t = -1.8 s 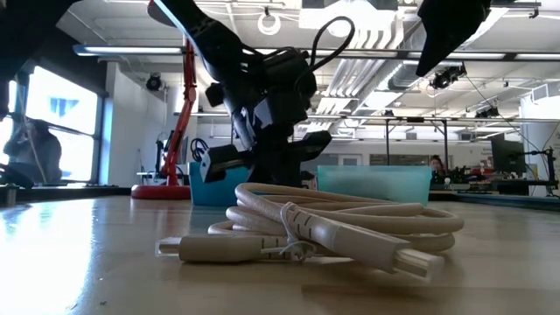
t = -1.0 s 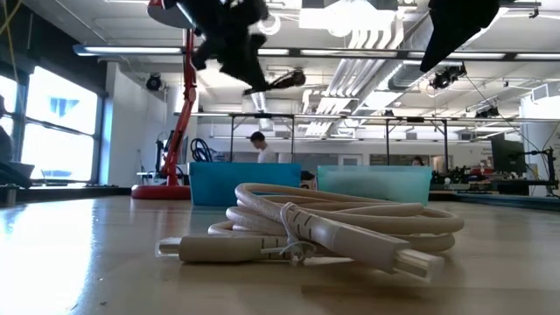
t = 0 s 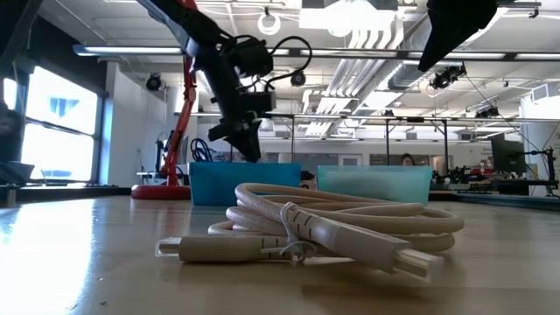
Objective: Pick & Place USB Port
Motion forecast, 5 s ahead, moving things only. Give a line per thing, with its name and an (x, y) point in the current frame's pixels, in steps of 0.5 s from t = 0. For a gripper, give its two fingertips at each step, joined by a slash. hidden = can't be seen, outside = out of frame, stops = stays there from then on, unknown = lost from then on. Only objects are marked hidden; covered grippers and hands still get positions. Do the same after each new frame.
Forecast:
white coiled USB cable: (326, 228) (326, 228) (326, 228) (326, 228) (326, 228) (323, 233) (308, 236) (347, 202) (347, 180) (330, 69) (345, 110)
robot's left gripper: (257, 158)/(254, 161) (249, 150)/(238, 157) (201, 108)/(189, 92) (180, 94)/(153, 75) (183, 65)/(164, 62) (174, 53)/(161, 57) (173, 52)/(159, 56) (162, 39)/(141, 39) (159, 37)/(135, 35) (167, 34)/(147, 36) (160, 38)/(138, 42)
robot's right gripper: (422, 69)/(426, 63) (422, 69)/(425, 63) (417, 68)/(421, 63) (375, 51)/(370, 69) (350, 138)/(346, 158) (378, 186)/(367, 209) (373, 208)/(365, 225) (355, 228)/(355, 228) (356, 135)/(356, 136) (357, 53)/(357, 53) (376, 91)/(376, 91)

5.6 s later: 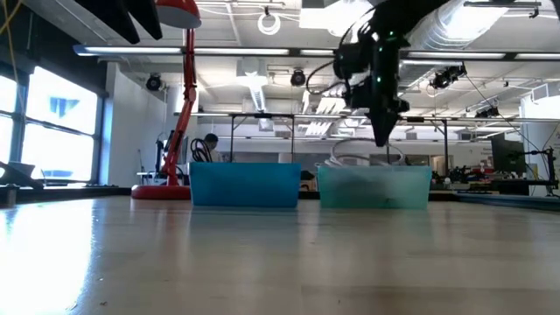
white coiled USB cable: (363, 158) (360, 171) stops
black coiled USB cable: hidden hidden hidden hidden hidden hidden hidden hidden (32, 117) (128, 143) (179, 151)
robot's left gripper: (160, 38)/(138, 42) (161, 38)/(138, 43) (138, 42)/(104, 28) outside outside outside outside outside outside (184, 113)/(183, 113) (243, 109)/(243, 109)
robot's right gripper: (381, 146)/(381, 146) (380, 154)/(385, 153) (383, 104)/(389, 107) (377, 78)/(381, 83) (370, 69)/(371, 75) (371, 68)/(371, 74) (387, 100)/(383, 104) (387, 104)/(383, 111) (388, 95)/(380, 102) (410, 57)/(403, 66) (433, 21)/(425, 37)

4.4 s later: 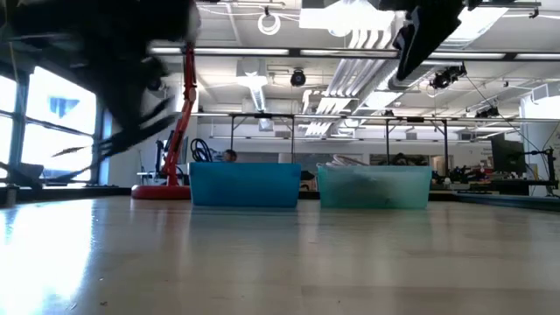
black coiled USB cable: (117, 142) (169, 150) (221, 158) (234, 165) (226, 170) stops
robot's left gripper: (133, 144)/(133, 144) (239, 100)/(239, 100) (253, 148)/(253, 148) (262, 158)/(259, 160) (270, 104)/(261, 103) (241, 54)/(223, 51) (228, 42)/(203, 36) (227, 43)/(204, 37) (225, 42)/(203, 32) outside outside
robot's right gripper: (407, 70)/(400, 78) (433, 22)/(424, 38) (433, 19)/(425, 36) (425, 23)/(421, 38) (462, 45)/(454, 64) outside outside outside outside outside (432, 42)/(432, 42)

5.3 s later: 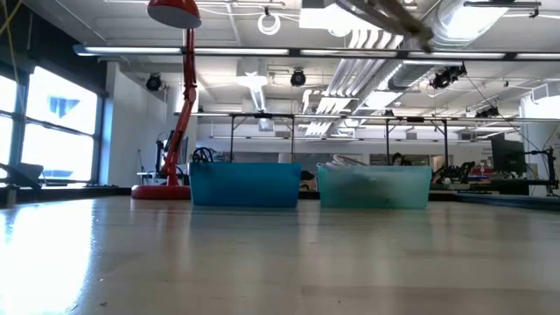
beige coiled USB cable: (383, 10) (375, 66) (366, 122) (361, 157) (361, 162) stops
robot's right gripper: (372, 6)/(372, 6) (349, 82)/(349, 82) (360, 133)/(361, 133) (356, 139)/(360, 140) (347, 70)/(351, 74) (366, 19)/(367, 28) outside outside outside outside (436, 17)/(436, 17)

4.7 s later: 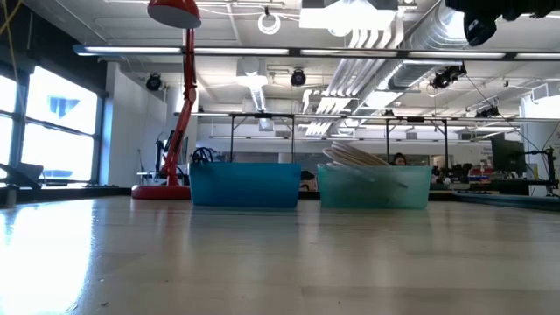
robot's left gripper: outside outside (117, 20)/(116, 20) (116, 50)/(116, 50) (115, 65)/(115, 65) (104, 71)/(104, 71) (100, 72)/(99, 72) (99, 73)/(99, 73) (105, 75)/(104, 75) (120, 80)/(120, 80) (126, 89)/(126, 89)
robot's right gripper: (445, 0)/(445, 0) (433, 30)/(433, 30) (427, 54)/(427, 54) (428, 74)/(428, 74) (428, 73)/(428, 73) (429, 78)/(429, 78) (425, 87)/(425, 87) (427, 104)/(427, 104) (423, 99)/(423, 99) (421, 100)/(421, 100) (415, 105)/(415, 105)

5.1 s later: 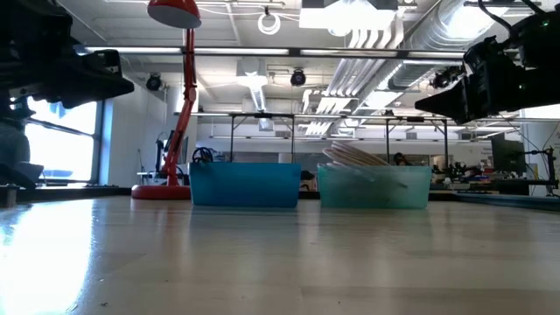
robot's left gripper: (127, 91)/(127, 91) (125, 91)/(125, 91) (130, 93)/(130, 93) (126, 92)/(126, 92) (126, 95)/(126, 95) (128, 97)/(127, 97) (133, 95)/(132, 95) (136, 89)/(136, 89) (136, 95)/(136, 95) stops
robot's right gripper: (414, 105)/(414, 105) (415, 111)/(415, 111) (413, 105)/(413, 105) (418, 77)/(418, 77) (426, 74)/(426, 74) (426, 82)/(426, 82) (435, 73)/(435, 73) (441, 69)/(441, 69) (440, 70)/(440, 70) (440, 70)/(440, 70) (443, 66)/(443, 66)

